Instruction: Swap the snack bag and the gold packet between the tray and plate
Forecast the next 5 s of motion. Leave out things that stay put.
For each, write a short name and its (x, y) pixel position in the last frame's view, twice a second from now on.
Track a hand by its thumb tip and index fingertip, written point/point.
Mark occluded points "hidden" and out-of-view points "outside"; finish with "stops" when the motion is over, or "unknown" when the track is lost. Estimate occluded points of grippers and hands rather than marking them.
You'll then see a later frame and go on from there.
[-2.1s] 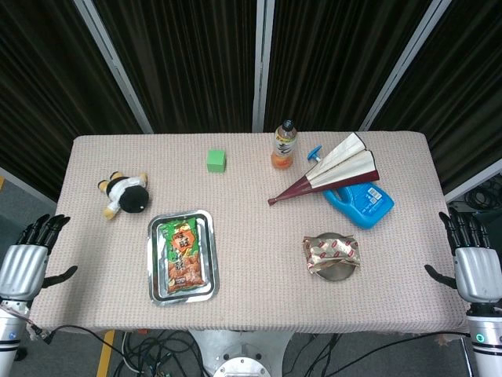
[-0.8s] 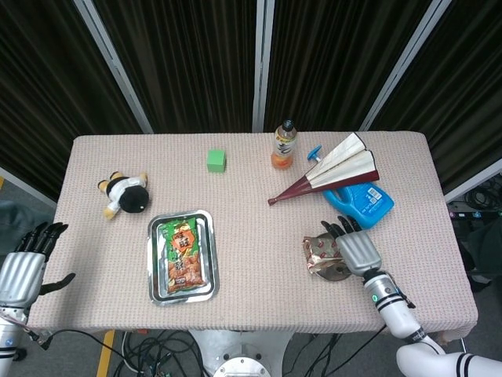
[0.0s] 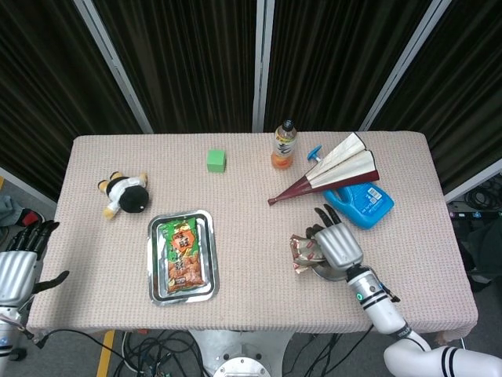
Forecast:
gold packet: (317, 252) (255, 269) (250, 269) stops
green and orange snack bag: (182, 255) (182, 255) (182, 255) (182, 255) (182, 255) (182, 255) (183, 256) (193, 247) (219, 226) (231, 221) (229, 221)
left robot hand: (68, 273)/(59, 223) (61, 274)/(51, 225) (64, 275)/(55, 225) (122, 272)/(136, 227) (163, 273)/(189, 237) (164, 274)/(194, 244) (170, 274)/(200, 250) (183, 264)/(208, 244) (209, 242)/(233, 222) (222, 233)/(251, 207) (216, 250)/(249, 214)
right robot hand: (311, 260)/(307, 231) (253, 272)/(242, 247) (265, 276)/(235, 235) (339, 243)/(333, 189) (380, 240)/(386, 183) (384, 239)/(391, 183) (384, 239)/(391, 183) (388, 239)/(398, 183) (398, 237)/(414, 181) (402, 236)/(421, 180) (402, 234)/(421, 178)

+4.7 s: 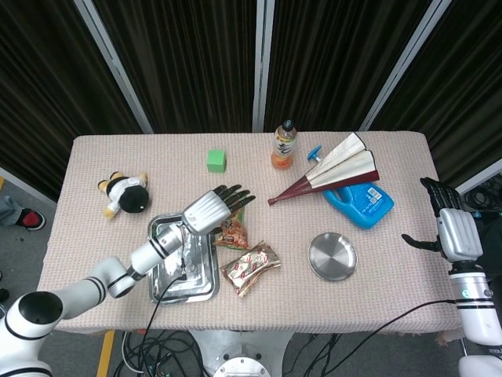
gold packet: (250, 269) (250, 269) (250, 269) (250, 269) (251, 268) (253, 270) (254, 274) (233, 264) (192, 248) (178, 247) (177, 247)
left robot hand: (221, 230)/(254, 197) (213, 263)/(245, 225) (217, 287)/(252, 250) (234, 291)/(274, 264) (242, 287)/(278, 263) (243, 286)/(275, 265) (243, 289)/(273, 271) (221, 280)/(249, 258) (182, 268)/(208, 238) (162, 265)/(188, 225) (121, 260)/(135, 212)
right robot hand: (402, 235)/(420, 179) (403, 233)/(421, 177) (406, 233)/(425, 177) (411, 233)/(433, 178) (413, 232)/(435, 177) (413, 232)/(435, 177) (413, 232)/(435, 177) (412, 232)/(433, 177) (408, 233)/(427, 177) (400, 237)/(414, 181) (360, 237)/(354, 184)

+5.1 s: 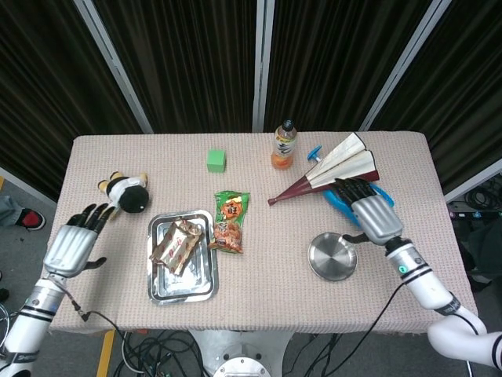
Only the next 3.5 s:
green and orange snack bag: (229, 221) (229, 221) (229, 222) (236, 226) (255, 224) (326, 244) (329, 256) (336, 257)
left robot hand: (105, 259)/(114, 208) (78, 268)/(78, 215) (58, 274)/(52, 220) (59, 274)/(52, 220) (65, 275)/(59, 221) (71, 273)/(66, 220) stops
right robot hand: (344, 236)/(330, 185) (283, 237)/(259, 196) (245, 238)/(216, 202) (240, 233)/(223, 210) (263, 227)/(247, 199) (338, 249)/(323, 218) (340, 263)/(324, 224) (373, 257)/(374, 204)

